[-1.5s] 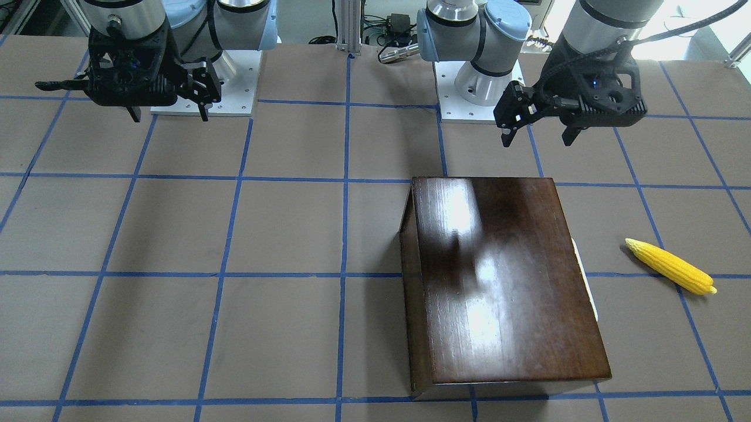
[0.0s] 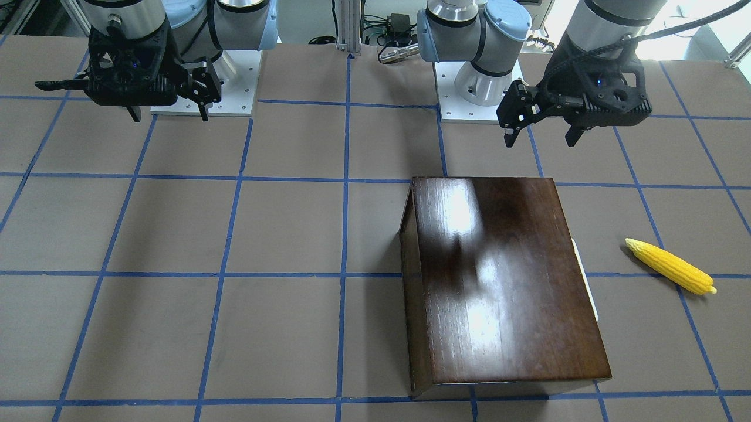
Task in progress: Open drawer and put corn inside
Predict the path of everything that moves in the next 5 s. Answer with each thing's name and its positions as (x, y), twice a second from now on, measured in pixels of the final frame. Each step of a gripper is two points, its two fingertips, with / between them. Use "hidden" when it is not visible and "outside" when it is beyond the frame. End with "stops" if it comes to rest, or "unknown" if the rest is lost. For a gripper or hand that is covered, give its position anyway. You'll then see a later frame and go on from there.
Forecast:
robot's left gripper: (565, 145)/(509, 145) (638, 160)/(584, 159) (707, 174)/(658, 175) (677, 228)/(639, 223) (639, 256)/(611, 248) (622, 270)/(596, 264) (608, 282)/(582, 277) (599, 287)/(573, 282) (593, 291)/(566, 286) (594, 291)/(567, 287) (604, 289)/(578, 286)

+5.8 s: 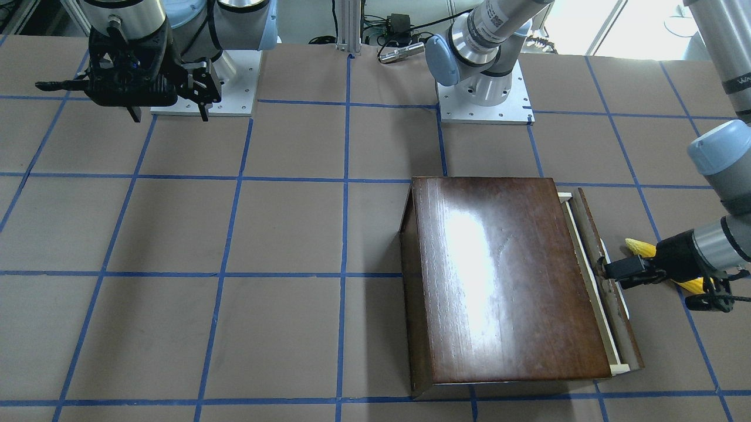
wooden drawer with white handle: (533, 279) (539, 279) (546, 279) (551, 279) (555, 279) (561, 279) (567, 279) stops
robot's left gripper: (618, 284)/(592, 283) (625, 284)/(599, 282) (630, 282)/(604, 281) (636, 281)/(611, 280) (638, 280)/(612, 279) (645, 278)/(620, 277) (649, 277)/(624, 276) (656, 274)/(631, 274) (681, 262)/(653, 262) (721, 237)/(685, 240) (736, 250)/(696, 252)

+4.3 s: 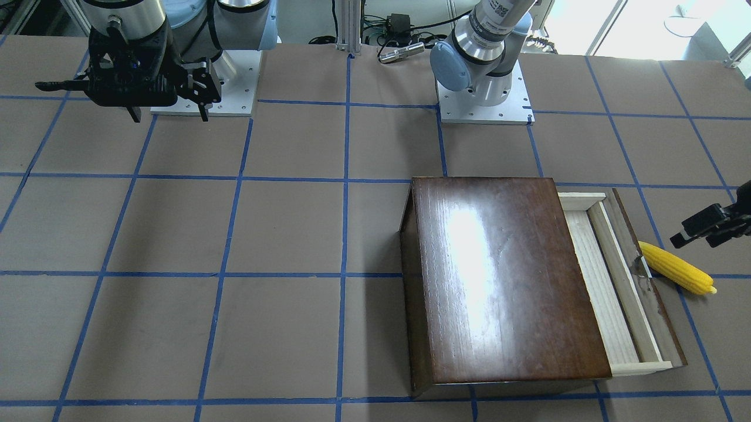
yellow corn cob: (670, 266) (670, 266) (670, 266) (670, 266) (671, 263) (673, 261) (676, 259) (683, 256) (694, 249) (712, 227) (722, 209)
robot's left gripper: (707, 243)/(673, 245) (737, 243)/(697, 246) (727, 257)/(688, 259) (713, 264)/(676, 265) (701, 271)/(666, 272) (694, 273)/(659, 274) (691, 274)/(658, 275) (681, 276)/(665, 277) (679, 276)/(677, 276) (699, 261)/(697, 261) (713, 235)/(711, 235)

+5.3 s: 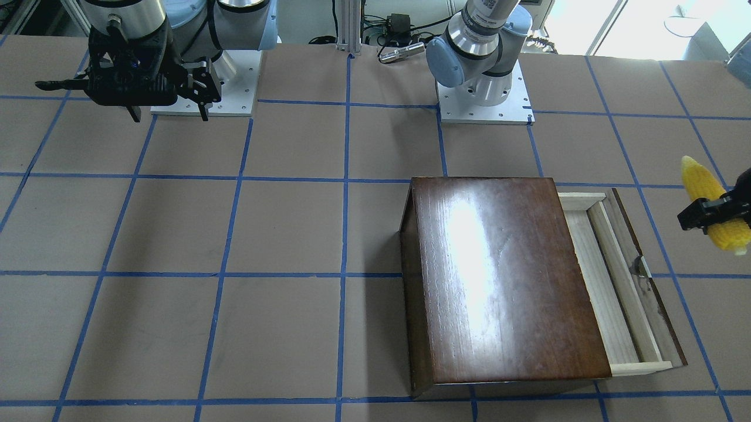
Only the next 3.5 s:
yellow corn cob: (716, 205) (680, 217) (644, 230) (618, 247) (601, 270) stops
robot's left gripper: (696, 236)/(694, 236) (638, 258)/(635, 258) (616, 264)/(614, 264) (631, 262)/(600, 262) (648, 238)/(598, 237) (612, 184)/(556, 182) (543, 164)/(486, 158) (530, 158)/(473, 152)

